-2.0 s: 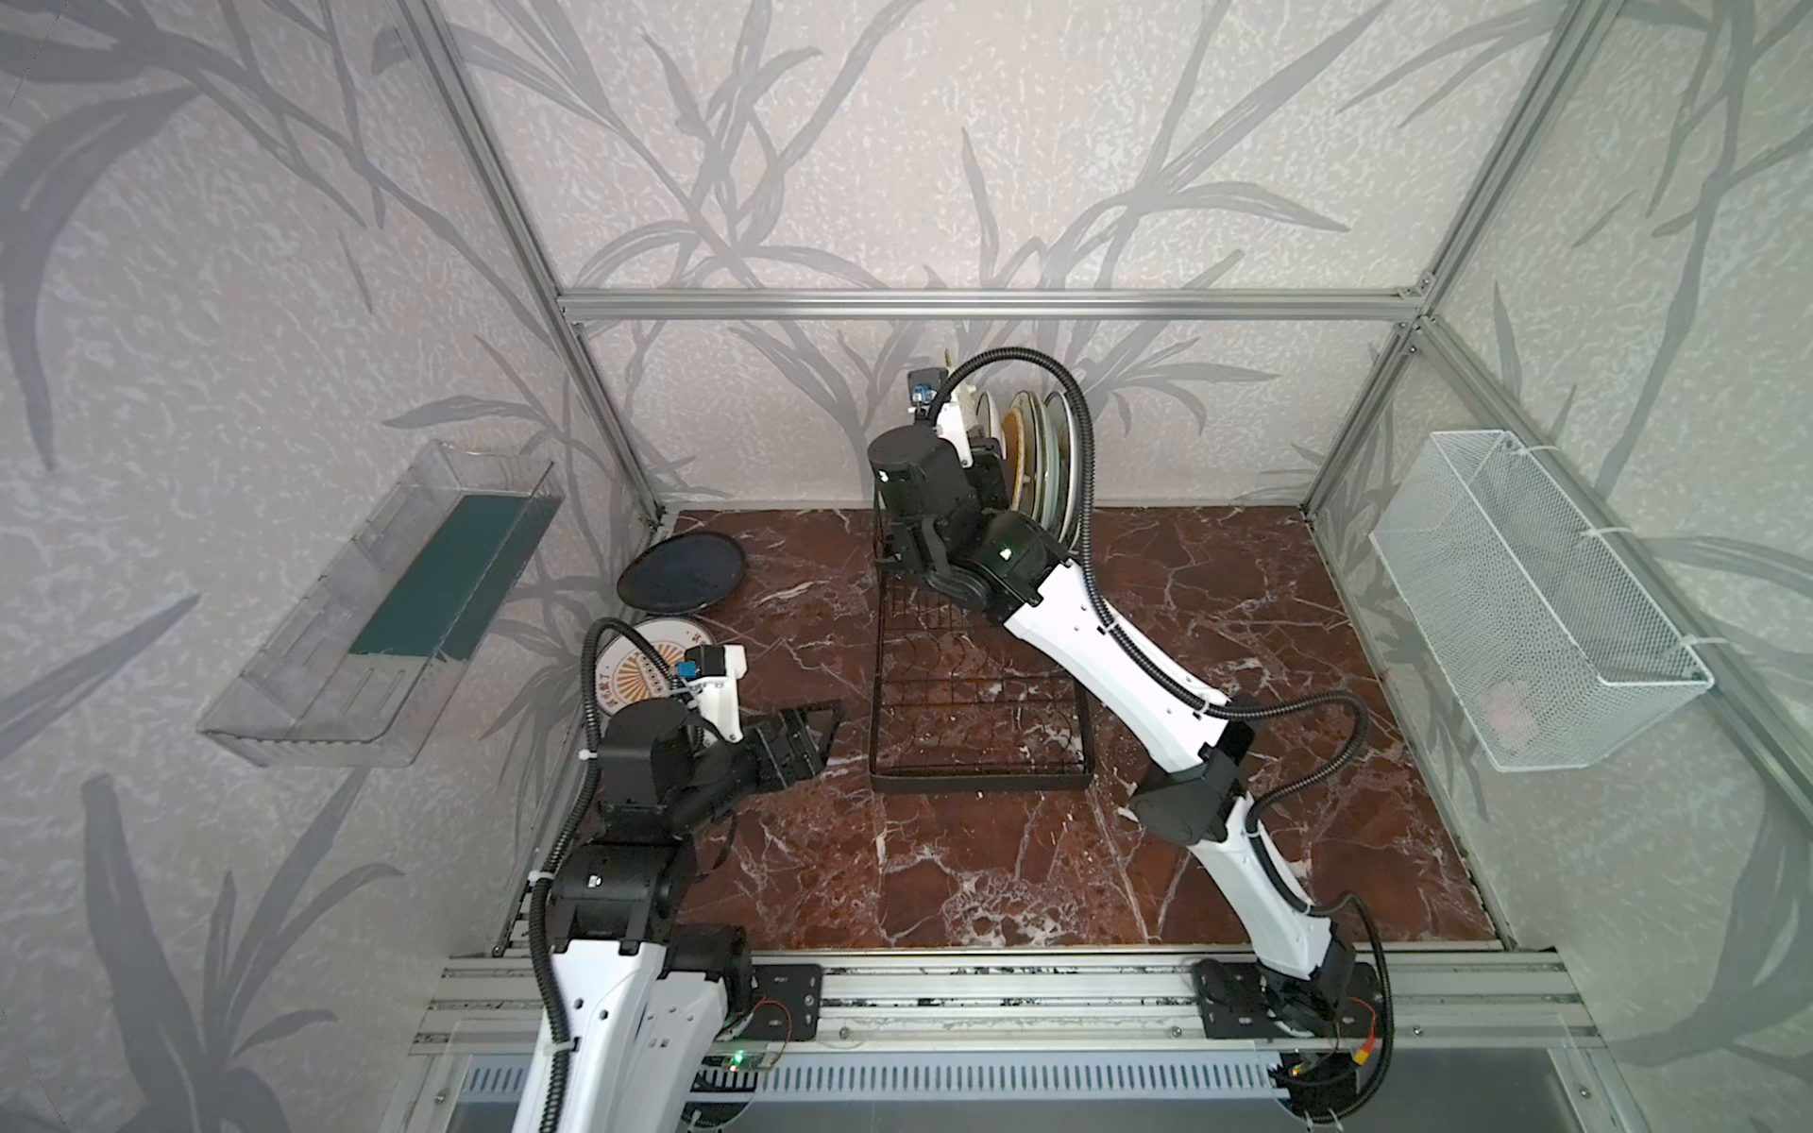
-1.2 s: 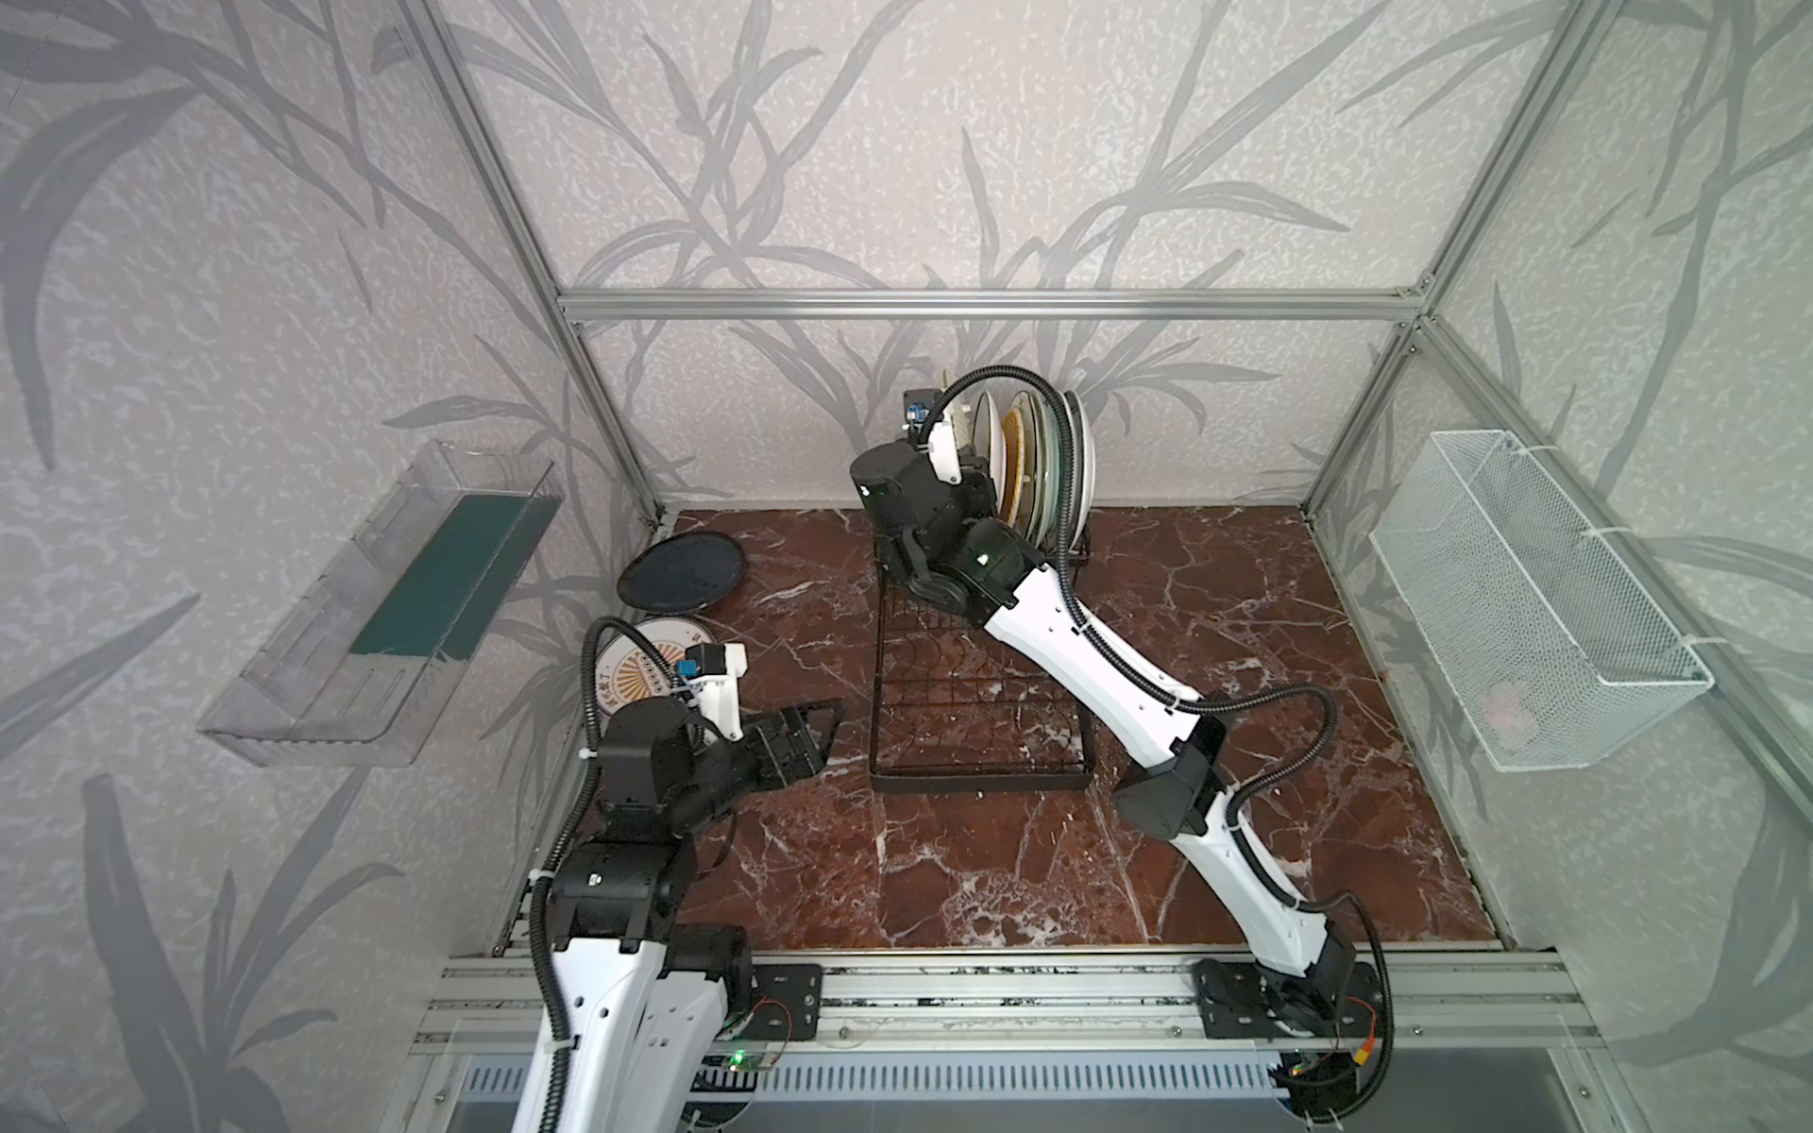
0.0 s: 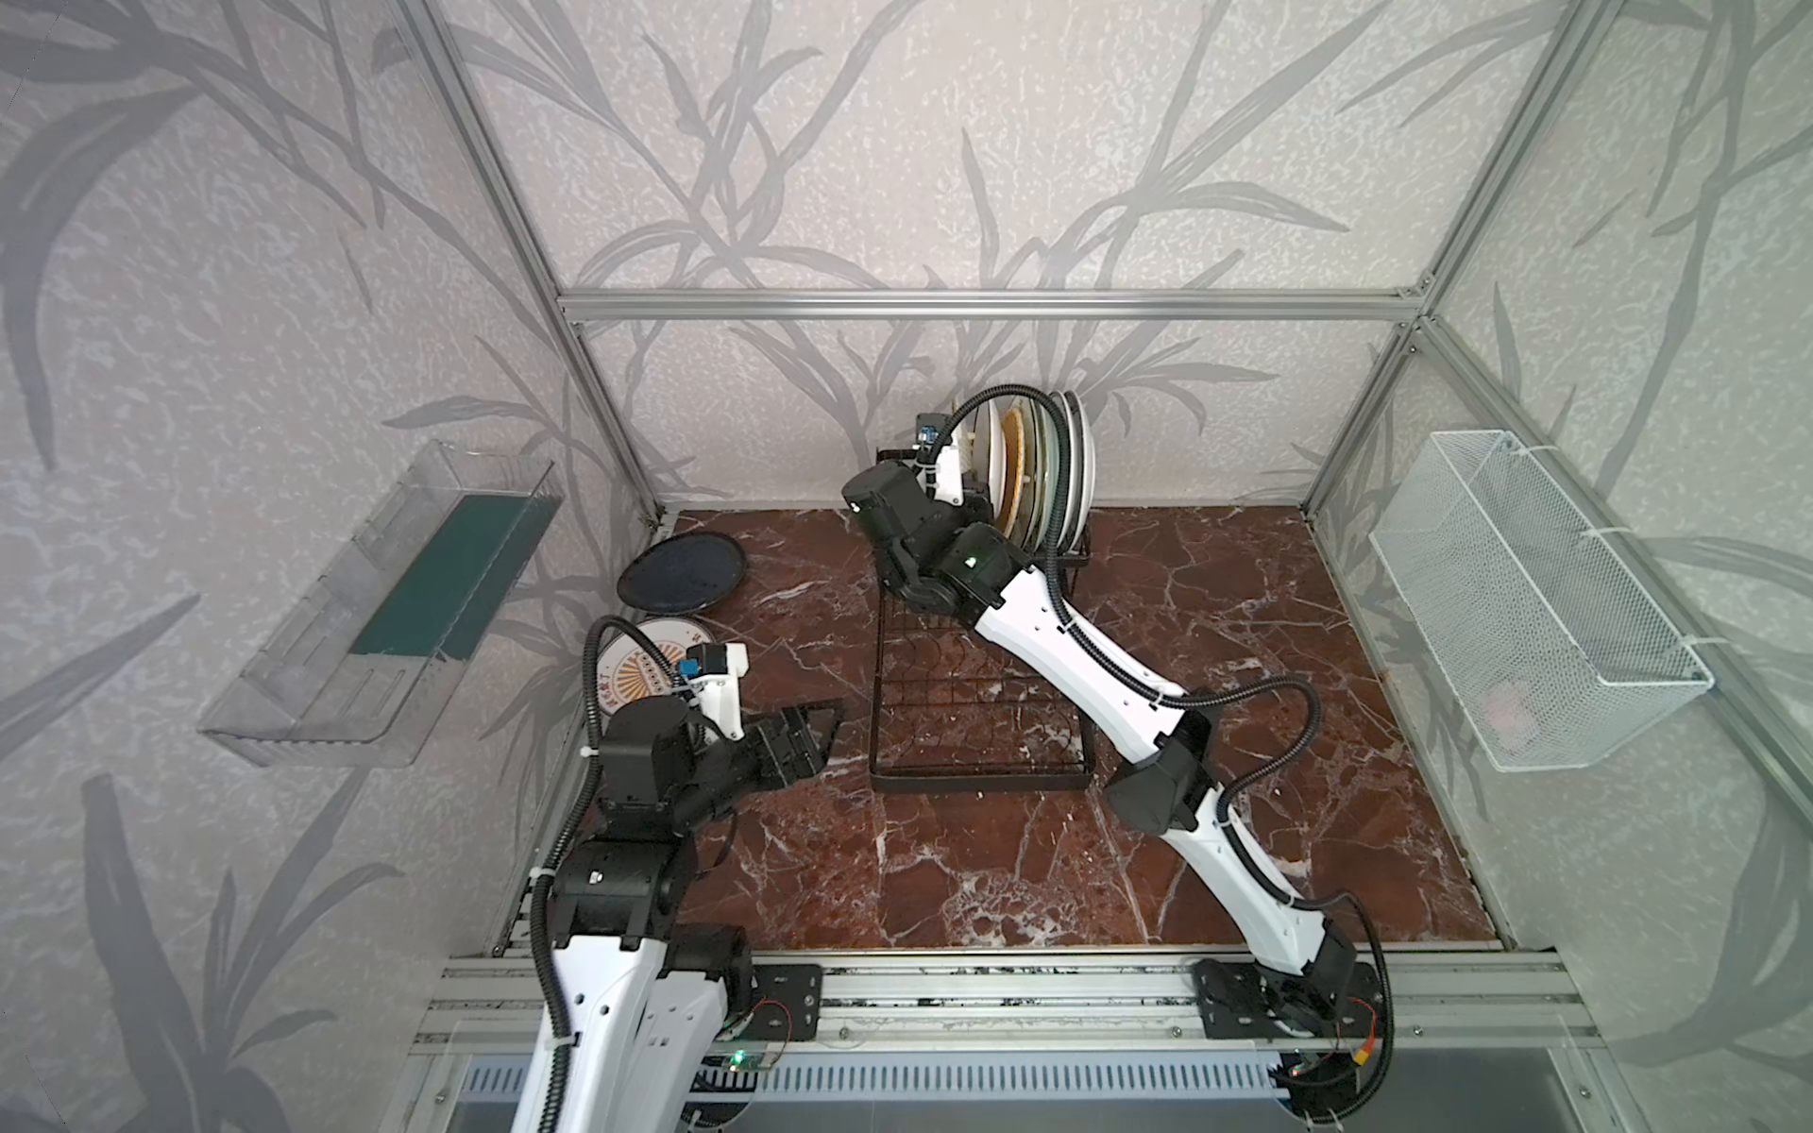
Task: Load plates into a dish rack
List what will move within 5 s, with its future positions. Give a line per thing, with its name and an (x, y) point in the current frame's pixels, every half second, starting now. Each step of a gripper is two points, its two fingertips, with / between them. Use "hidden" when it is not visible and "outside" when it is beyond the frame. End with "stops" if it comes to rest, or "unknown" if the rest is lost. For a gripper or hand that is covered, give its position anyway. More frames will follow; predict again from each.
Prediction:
yellow plate: (966, 476) (966, 479) (966, 479) hidden (966, 479) (966, 479) (966, 479) (966, 479) (975, 479) (1018, 485) (1025, 487)
black wire dish rack: (980, 620) (980, 620) (980, 620) (980, 620) (980, 620) (980, 620) (980, 620) (981, 620) (994, 618) (1030, 624) (1037, 626)
robot's left gripper: (787, 717)/(844, 706) (788, 717)/(844, 706) (788, 717)/(844, 706) (783, 716)/(841, 703) (825, 725)/(883, 710) (843, 712)/(896, 704) (855, 706)/(887, 701) (877, 704)/(879, 703) (891, 707)/(893, 707) (923, 707)/(925, 707) (915, 699)/(938, 696)
robot's right gripper: (969, 471)/(975, 472) (960, 480)/(977, 482) (936, 470)/(975, 472) (898, 448)/(981, 434) (1107, 547)/(1206, 518) (1082, 710)/(1148, 696) (1078, 704)/(1112, 701) (1082, 700)/(1090, 699) (1095, 695)/(1098, 695) (1133, 709)/(1136, 709) (1131, 695)/(1173, 701)

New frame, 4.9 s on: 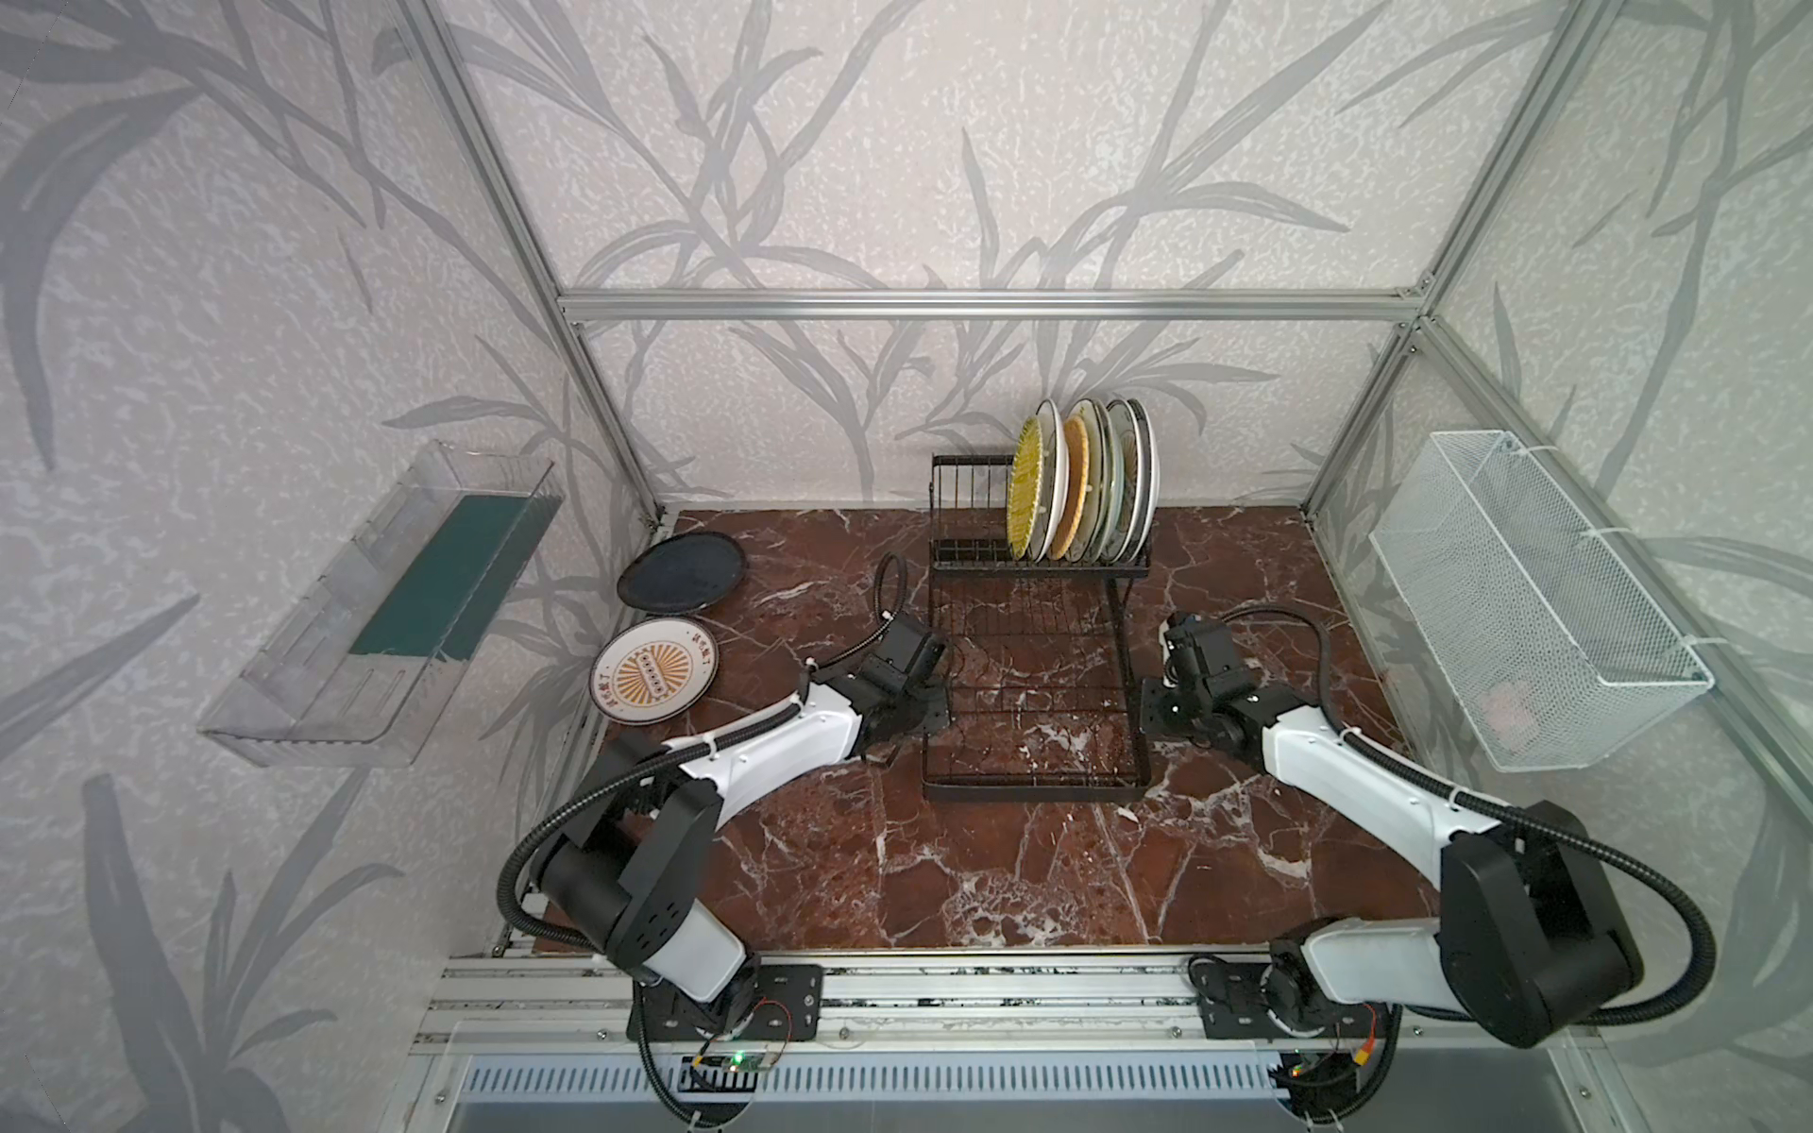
white plate with orange sunburst: (654, 668) (654, 668) (654, 668) (654, 668) (654, 668) (652, 666) (658, 666) (700, 634) (747, 568) (843, 539) (907, 533)
robot's left gripper: (919, 706)/(936, 703) (847, 680)/(897, 665) (730, 748)/(756, 693) (689, 747)/(682, 699) (674, 720)/(662, 687) (667, 708)/(660, 695) (669, 709)/(668, 708) (732, 698)/(731, 696) (736, 621)/(736, 619) (809, 590)/(808, 588) (881, 586)/(881, 585)
robot's right gripper: (1132, 701)/(1165, 704) (1129, 660)/(1197, 668) (1050, 677)/(1106, 667) (1004, 703)/(1051, 685) (1015, 707)/(1061, 686) (1020, 708)/(1067, 686) (1024, 708)/(1073, 688) (1038, 678)/(1090, 662) (1038, 647)/(1092, 630) (995, 584)/(1043, 572) (947, 574)/(978, 571)

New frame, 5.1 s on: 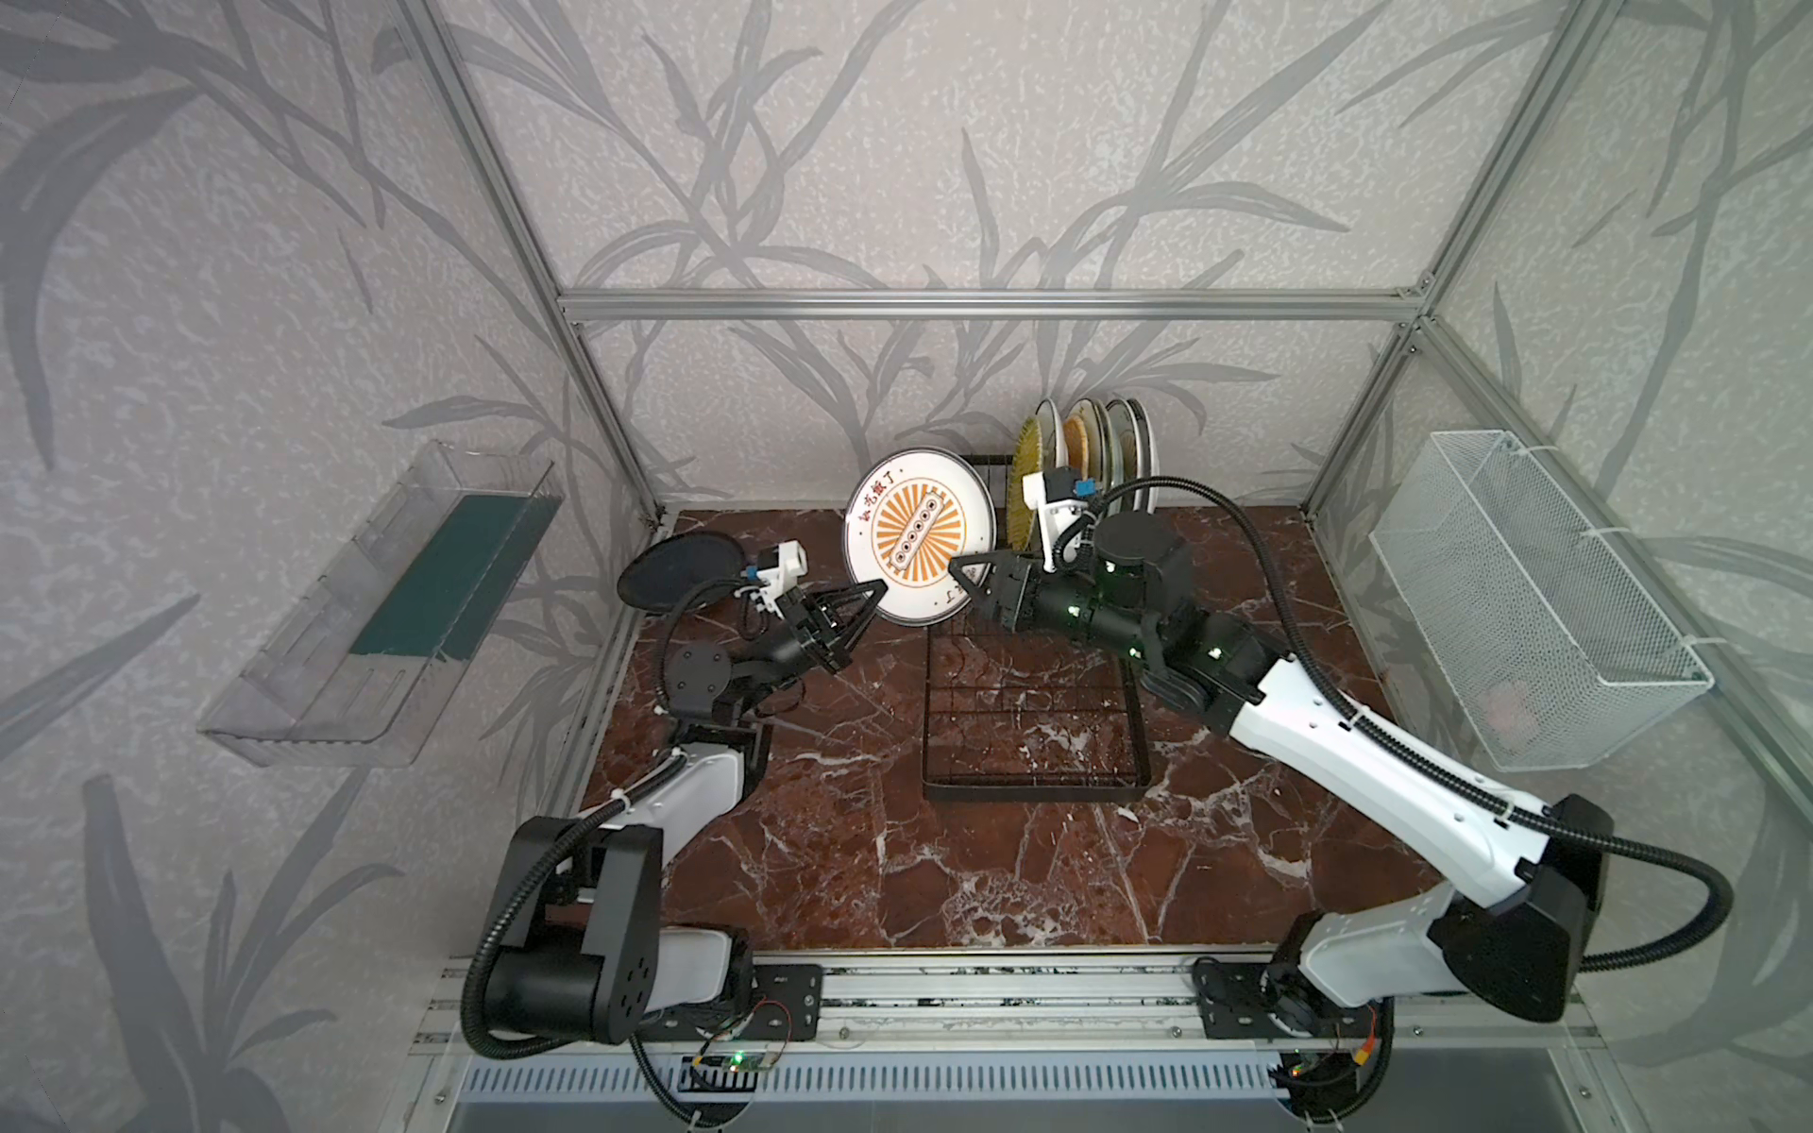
white plate with orange sunburst: (918, 533) (914, 523) (920, 497) (962, 453) (1003, 442) (1003, 456) (1003, 469) (1004, 478) stops
robot's left gripper: (885, 587)/(884, 586) (883, 583)/(882, 582) (830, 611)/(849, 589) (788, 668)/(835, 650) (781, 690)/(841, 684) (788, 690)/(846, 687) (791, 698)/(849, 695) stops
robot's right gripper: (948, 565)/(970, 565) (955, 560)/(960, 560) (968, 511)/(975, 512) (990, 477)/(997, 478) (1025, 457)/(1032, 458) (1023, 467)/(1029, 467) (1020, 480)/(1026, 481) (1015, 490)/(1021, 491) (995, 497)/(1021, 501) (975, 492)/(1028, 500) (957, 483)/(1031, 480)

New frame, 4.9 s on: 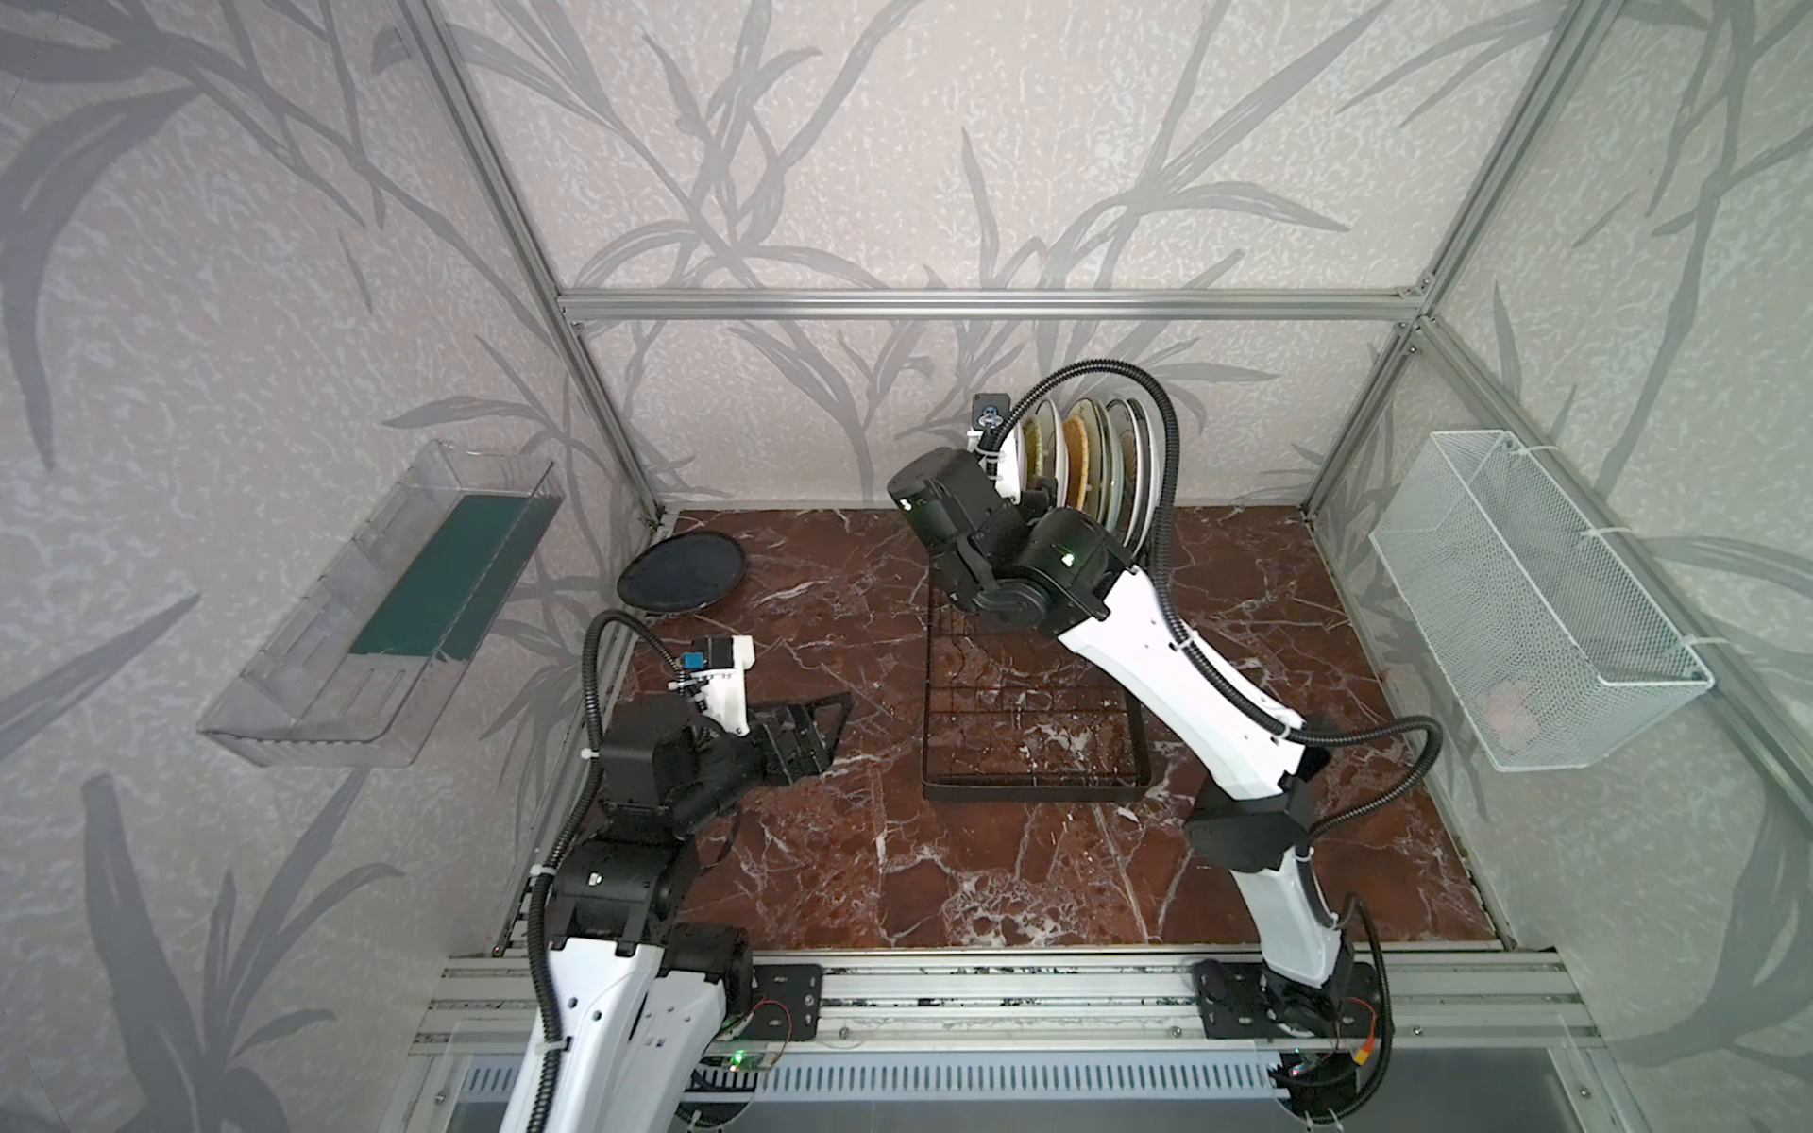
black plate: (683, 572) (683, 572) (683, 572) (683, 572) (683, 572) (683, 572) (683, 570) (689, 569) (722, 603) (749, 633) (750, 633)
robot's left gripper: (792, 704)/(850, 699) (786, 708)/(844, 692) (782, 693)/(818, 643) (726, 660)/(727, 610) (710, 632)/(705, 595) (703, 613)/(699, 582) (701, 605)/(698, 585) (700, 600)/(700, 598) (728, 635)/(728, 633) (753, 681)/(752, 675) (752, 679)/(751, 668)
robot's right gripper: (961, 478)/(1032, 481) (1000, 585)/(1090, 552) (1034, 706)/(1100, 668) (1017, 728)/(1072, 690) (1025, 725)/(1080, 690) (1042, 717)/(1099, 686) stops

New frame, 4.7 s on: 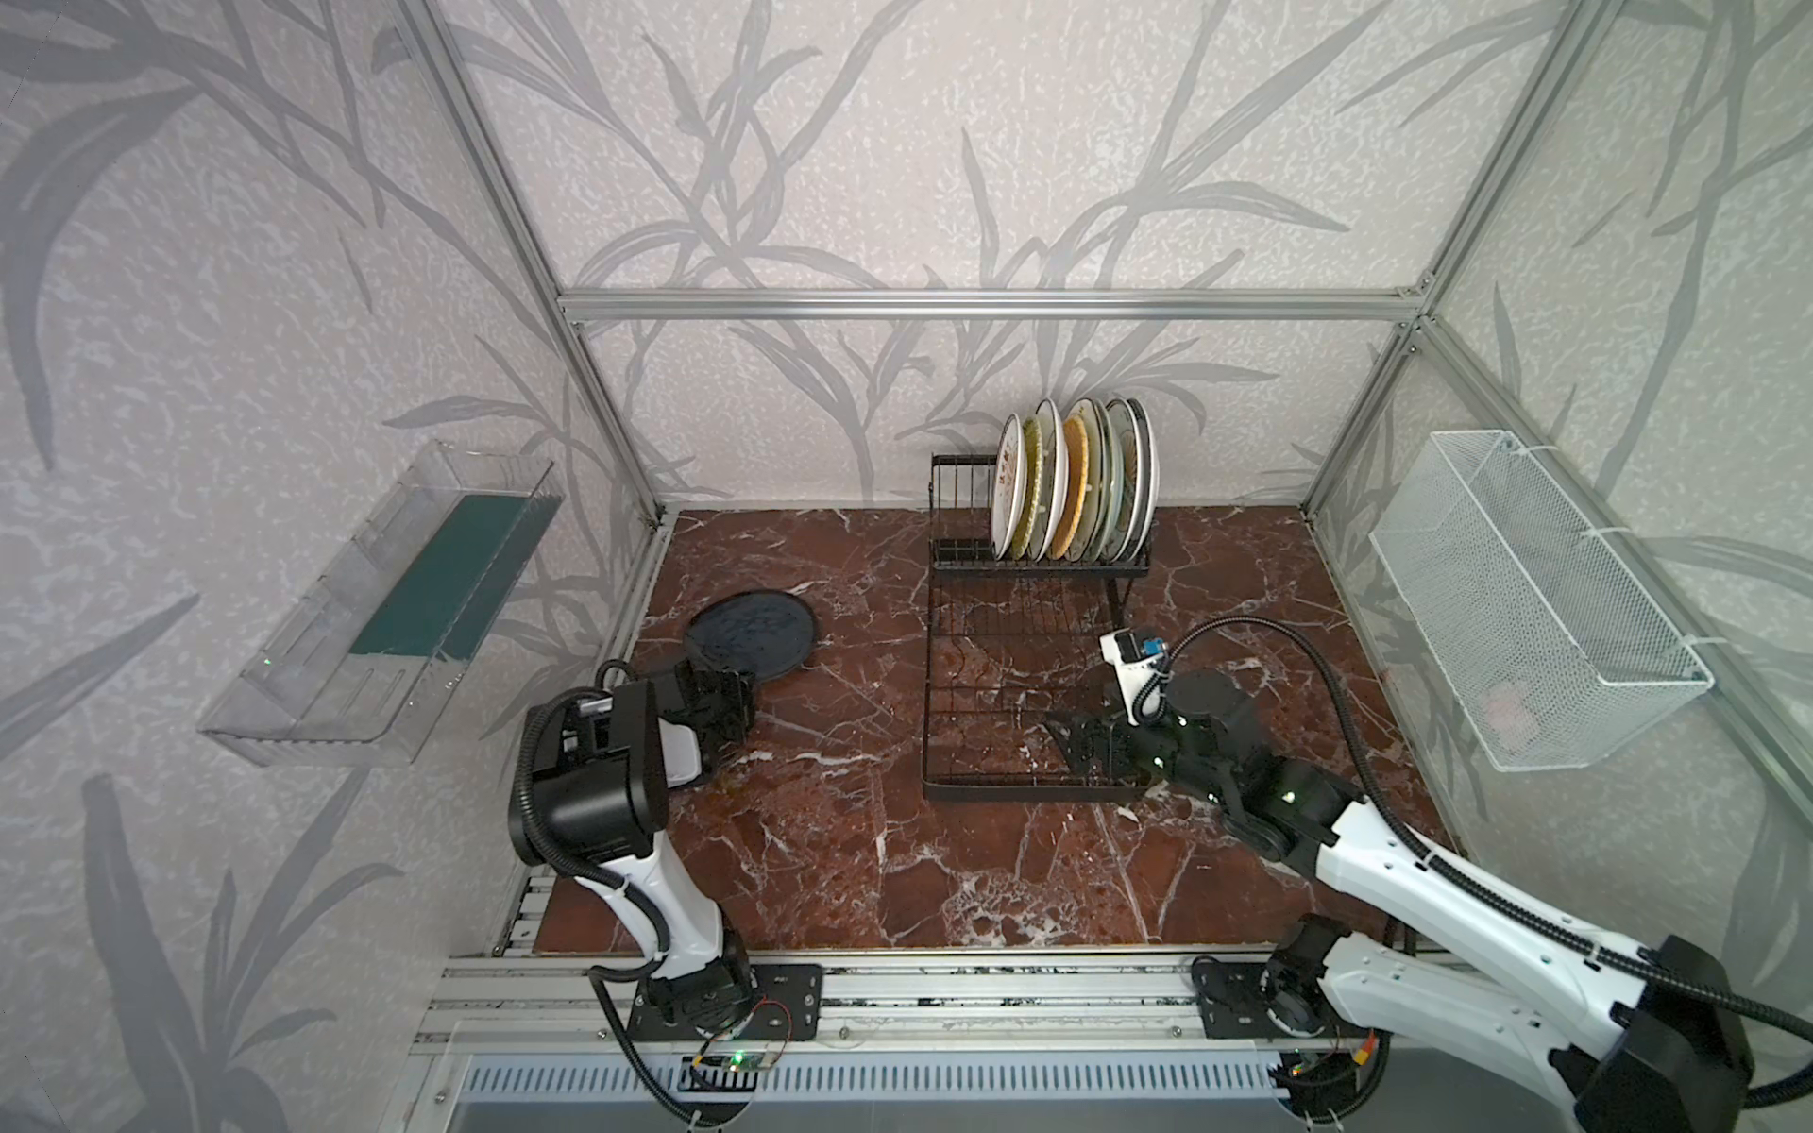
black plate: (751, 634) (749, 633) (750, 627) (756, 615) (786, 631) (821, 654) (909, 688) (960, 702) stops
robot's left gripper: (753, 682)/(752, 672) (752, 677)/(751, 671) (754, 670)/(754, 668) (758, 661)/(757, 659) (767, 660)/(767, 658) (799, 705)/(800, 704) (870, 734)/(871, 732) (912, 742)/(912, 741) (918, 743)/(918, 742) stops
robot's right gripper: (1044, 716)/(1103, 689) (1047, 713)/(1106, 687) (1050, 712)/(1110, 686) (1046, 698)/(1106, 674) (1043, 683)/(1099, 666) (1022, 658)/(1074, 638) (1013, 664)/(1062, 641) (1006, 676)/(1044, 663) (1006, 672)/(1025, 670) (1009, 678)/(1019, 679) (1015, 683)/(1021, 685)

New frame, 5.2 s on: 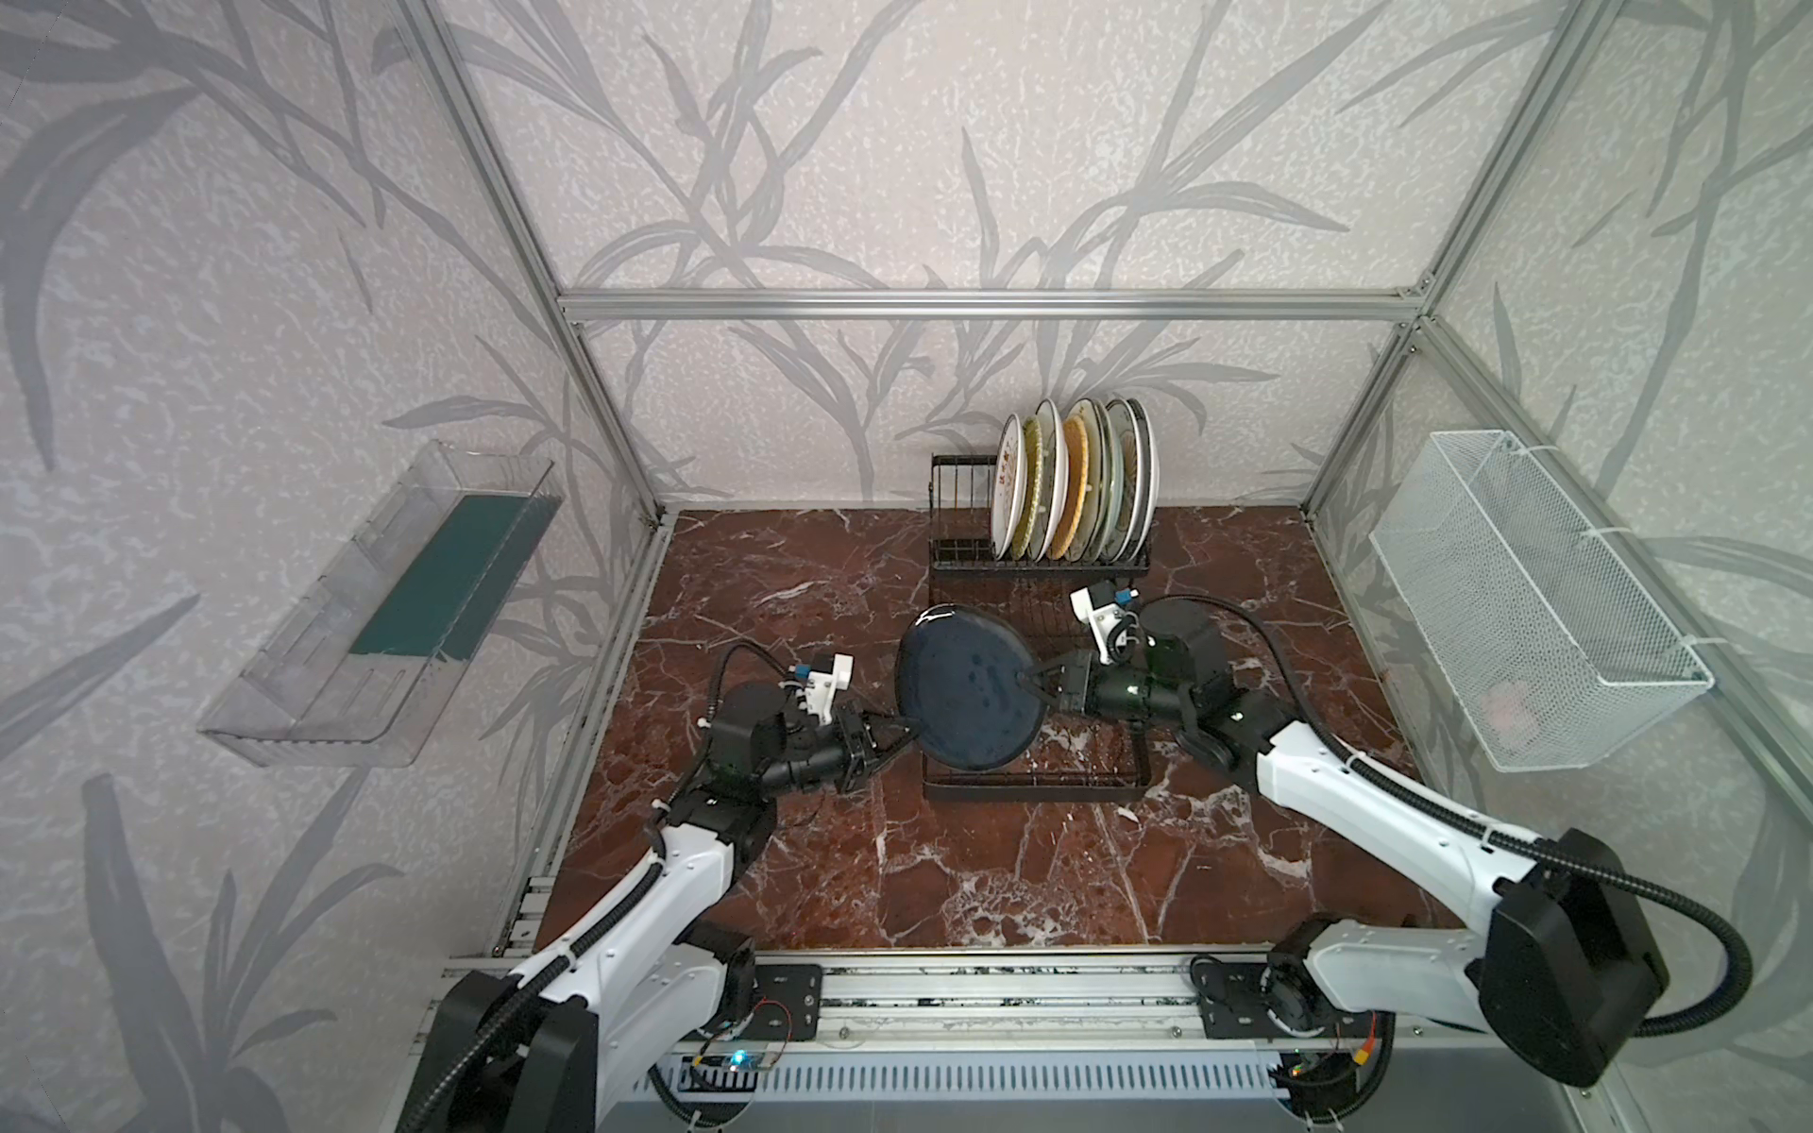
black plate: (969, 688) (1014, 680) (986, 558) (969, 466) (966, 456) (964, 447) (956, 456) (958, 466) (963, 476) stops
robot's left gripper: (921, 728)/(922, 727) (871, 723)/(901, 699) (853, 744)/(894, 717) (825, 695)/(881, 691) (817, 705)/(876, 710) stops
robot's right gripper: (1016, 679)/(1020, 681) (1061, 674)/(1067, 675) (1039, 556)/(1047, 554) (1003, 453)/(1014, 453) (981, 415)/(991, 415) (994, 421)/(1003, 420) (986, 433)/(994, 433) (989, 444)/(997, 444) (985, 462)/(994, 461) stops

